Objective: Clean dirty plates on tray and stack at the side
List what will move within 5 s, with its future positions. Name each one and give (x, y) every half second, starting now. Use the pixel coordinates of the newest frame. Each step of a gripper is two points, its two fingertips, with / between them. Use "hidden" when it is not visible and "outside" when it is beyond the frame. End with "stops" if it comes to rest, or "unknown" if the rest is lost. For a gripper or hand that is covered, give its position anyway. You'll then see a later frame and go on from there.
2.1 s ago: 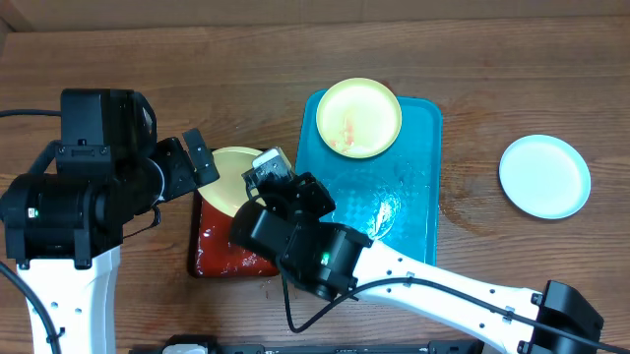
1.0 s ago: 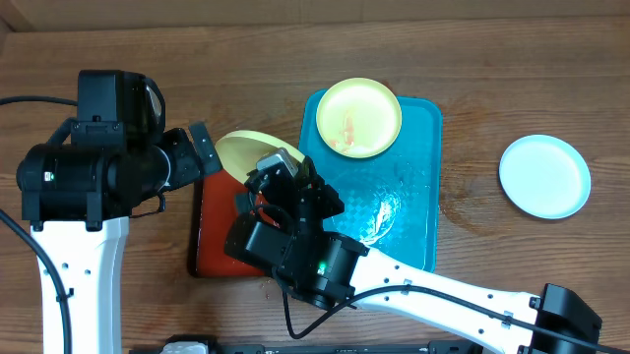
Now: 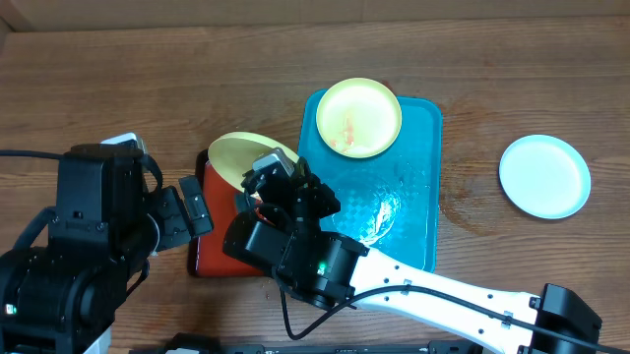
yellow plate: (254, 165) (262, 159) (320, 149) (511, 131) (562, 143) (544, 168) stops
yellow plate: (358, 118) (358, 118) (358, 118) (358, 118) (358, 118) (358, 118) (358, 118) (360, 118) (360, 127) (369, 145) (378, 167)
robot's right gripper: (307, 163)/(307, 163) (306, 162)/(306, 162) (358, 139)/(358, 139) (572, 146)/(572, 146) (580, 194)/(580, 195) (541, 168)/(549, 180) (412, 119)/(443, 121) (396, 108)/(427, 107) (396, 122)/(405, 122) (415, 131)/(415, 131) (416, 184)/(416, 184)

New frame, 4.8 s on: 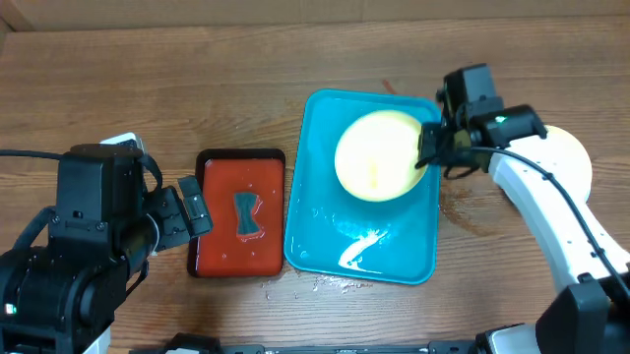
yellow plate: (382, 155) (373, 180) (367, 195) (367, 195) (367, 195) (367, 195) (367, 195) (367, 195) (367, 195) (365, 195) (359, 197)
green and red sponge: (248, 214) (248, 214) (248, 214) (248, 214) (248, 214) (247, 216) (247, 216) (246, 214) (244, 199) (236, 172) (301, 167)
robot's left gripper: (131, 215)/(197, 194) (132, 211)/(198, 190) (189, 215)/(237, 202) (245, 240)/(256, 237) (239, 223)/(261, 216) (243, 211)/(252, 208) (229, 208)/(254, 203) (243, 227)/(243, 227) (240, 194)/(241, 194) (230, 162)/(230, 162) (296, 149)/(296, 149)
robot's right gripper: (430, 152)/(430, 152) (408, 193)/(418, 195) (414, 183)/(425, 185) (414, 184)/(425, 185) (414, 184)/(425, 185) (414, 184)/(425, 186) (415, 187)/(426, 189) (415, 187)/(426, 189) (418, 180)/(431, 182) (405, 195)/(412, 196) (400, 200)/(400, 200)

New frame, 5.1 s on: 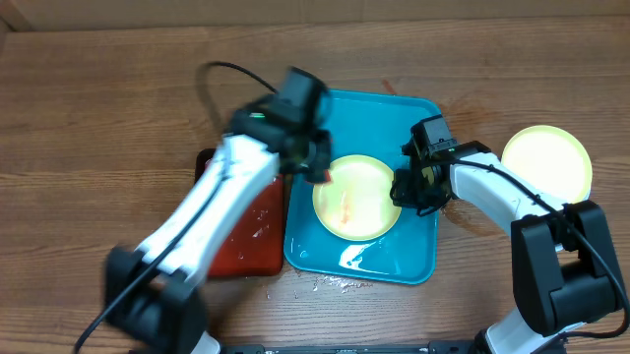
green and red sponge: (318, 166) (333, 200) (343, 192) (356, 205) (324, 207) (355, 197) (359, 214) (334, 209) (340, 210) (371, 218) (329, 212)
robot's left gripper: (315, 159)/(316, 159) (328, 196)/(328, 196) (354, 183)/(354, 183) (363, 211)/(363, 211) (308, 202)/(309, 202) (361, 186)/(361, 186) (365, 211)/(366, 211) (315, 217)/(315, 217) (347, 185)/(347, 185) (374, 218)/(374, 218) (321, 215)/(322, 215)

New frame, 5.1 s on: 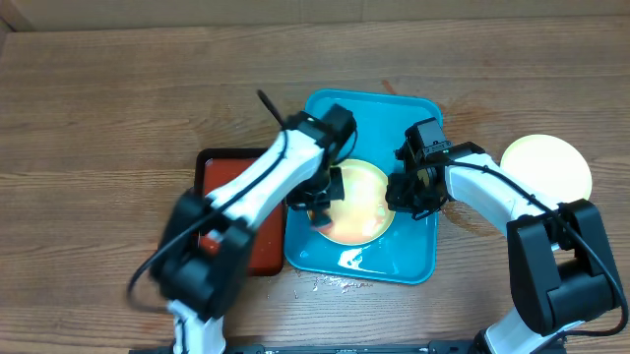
yellow plate: (350, 202) (350, 203) (352, 203) (340, 192) (302, 173) (259, 171) (246, 163) (248, 163) (247, 163) (247, 163) (249, 157)
green and red sponge: (321, 210) (245, 189) (247, 215) stops
robot's left gripper: (317, 207)/(317, 207) (235, 181)/(235, 181) (236, 217)/(255, 213) (209, 193)/(250, 180) (167, 197)/(221, 173) (156, 211)/(213, 187) stops
robot's right gripper: (393, 206)/(394, 206) (394, 206)/(394, 206) (394, 207)/(394, 207) (404, 188)/(404, 188) (333, 169)/(333, 169) (310, 167)/(310, 167) (306, 156)/(306, 156) (307, 155)/(307, 155) (304, 155)/(304, 155) (304, 154)/(304, 154) (307, 148)/(307, 148)

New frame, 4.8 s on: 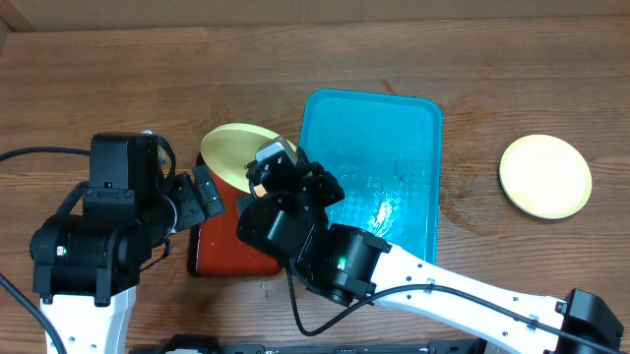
yellow plate: (247, 162) (252, 149) (257, 150) (335, 109) (406, 119) (470, 145) (534, 171) (546, 176) stops
robot's right gripper: (304, 154)/(304, 154) (305, 147)/(305, 147) (307, 147)/(307, 147) (369, 118)/(369, 118) (585, 169)/(585, 169) (567, 181)/(579, 206) (458, 135)/(500, 147) (412, 176)/(462, 166) (457, 181)/(516, 168) (443, 210)/(493, 200) (442, 206)/(490, 196)

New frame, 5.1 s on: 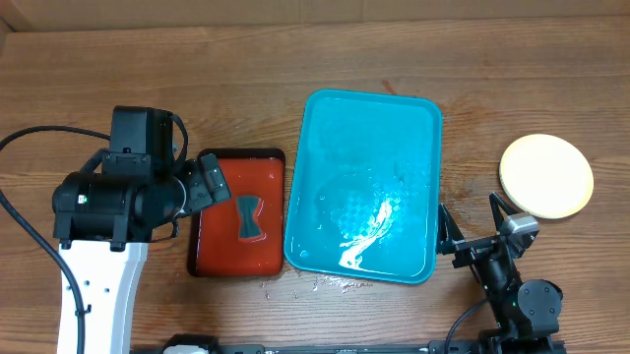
robot's left gripper: (164, 205)/(218, 182) (164, 205)/(219, 182) (145, 172)/(201, 147) (167, 187)/(226, 190) (173, 203)/(229, 207) (184, 207)/(235, 209) stops

